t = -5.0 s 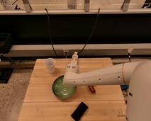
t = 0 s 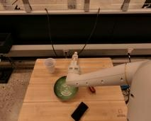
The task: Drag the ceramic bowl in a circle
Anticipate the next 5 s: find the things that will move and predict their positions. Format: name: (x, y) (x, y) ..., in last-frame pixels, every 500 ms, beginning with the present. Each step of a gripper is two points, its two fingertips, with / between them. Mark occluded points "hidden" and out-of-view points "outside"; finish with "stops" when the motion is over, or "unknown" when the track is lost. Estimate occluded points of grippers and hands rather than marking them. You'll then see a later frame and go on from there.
green ceramic bowl: (66, 88) (66, 88) (67, 88) (67, 88) (67, 87) (68, 87) (68, 87) (68, 87) stops
robot's right gripper: (76, 81)/(75, 82) (76, 81)/(75, 81) (76, 80)/(75, 81) (76, 80)/(75, 81) (76, 79)/(76, 80) (76, 79)/(75, 80) (76, 78)/(75, 79) (76, 78)/(75, 79) (76, 77)/(76, 78) stops

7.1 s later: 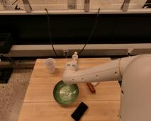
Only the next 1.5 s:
green ceramic bowl: (66, 92) (65, 91) (65, 90) (64, 89)
robot's right gripper: (70, 81)/(69, 82) (76, 78)/(76, 79) (75, 76)/(74, 77) (67, 78)/(67, 79)

